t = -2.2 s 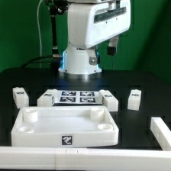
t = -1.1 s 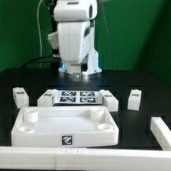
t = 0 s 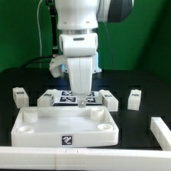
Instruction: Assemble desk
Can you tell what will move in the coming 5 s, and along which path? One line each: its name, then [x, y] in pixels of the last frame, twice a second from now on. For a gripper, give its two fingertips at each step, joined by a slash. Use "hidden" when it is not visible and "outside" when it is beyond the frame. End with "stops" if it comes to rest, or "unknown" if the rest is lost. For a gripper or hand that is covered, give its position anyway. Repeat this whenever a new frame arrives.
white square tabletop: [65, 126] [65, 126] [65, 126] [62, 126] [71, 127] [89, 130] [104, 134] [108, 137] stops
gripper: [82, 106]/[81, 96] [83, 119]/[82, 107] [81, 116]/[80, 110] [80, 114]/[80, 112] [84, 114]/[84, 113] [108, 118]/[108, 117] [123, 123]/[122, 121] [124, 126]/[123, 121] [123, 120]/[121, 109] [122, 92]/[127, 85] [122, 91]/[128, 84]

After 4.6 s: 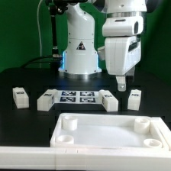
gripper: [124, 90]/[129, 83] [122, 91]/[129, 84] [115, 89]/[135, 84] [116, 88]/[140, 85] [115, 90]/[140, 90] [119, 89]/[144, 89] [119, 87]/[144, 87] [120, 85]/[145, 85] [123, 91]/[147, 92] [127, 97]/[151, 98] [126, 100]/[150, 100]

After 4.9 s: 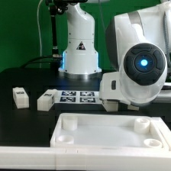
white table leg with tags: [134, 100] [135, 91] [136, 83] [137, 75] [139, 79] [145, 74] [146, 78] [148, 75] [148, 78] [152, 83] [156, 91]
gripper: [126, 100]/[150, 100] [132, 100]/[143, 100] [132, 99]/[143, 99] [132, 73]/[143, 71] [134, 78]/[145, 76] [140, 68]/[152, 66] [139, 63]/[152, 60] [141, 56]/[155, 54] [141, 51]/[156, 49] [148, 63]/[163, 61] [151, 68]/[165, 66]

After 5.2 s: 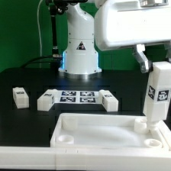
white table leg with tags: [158, 95] [159, 100] [160, 105] [160, 110] [159, 112] [158, 115] [158, 118] [157, 117] stops
gripper: [152, 71]/[166, 69] [158, 75]/outside [156, 78]/[169, 76] [154, 85]/[169, 82] [152, 87]/[167, 85] [152, 88]/[167, 85] [152, 93]/[166, 91] [148, 94]/[169, 91] [143, 90]/outside [145, 87]/outside [144, 93]/outside

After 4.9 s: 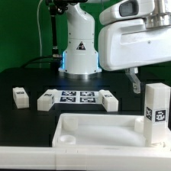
gripper: [144, 92]/outside [141, 96]/outside [148, 94]/[168, 89] [150, 93]/[166, 90] [150, 93]/[168, 92] [153, 92]/[169, 94] [155, 91]/[169, 94] [146, 90]/outside [144, 93]/outside [150, 96]/outside [151, 102]/outside

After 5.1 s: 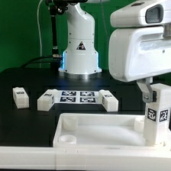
gripper: [152, 101]/outside [158, 100]/[169, 96] [152, 99]/[169, 98] [148, 99]/[165, 99] [147, 98]/[162, 100] [144, 97]/[168, 102] [145, 97]/outside [146, 100]/outside [151, 102]/outside [156, 102]/[169, 98] [158, 101]/[169, 98]

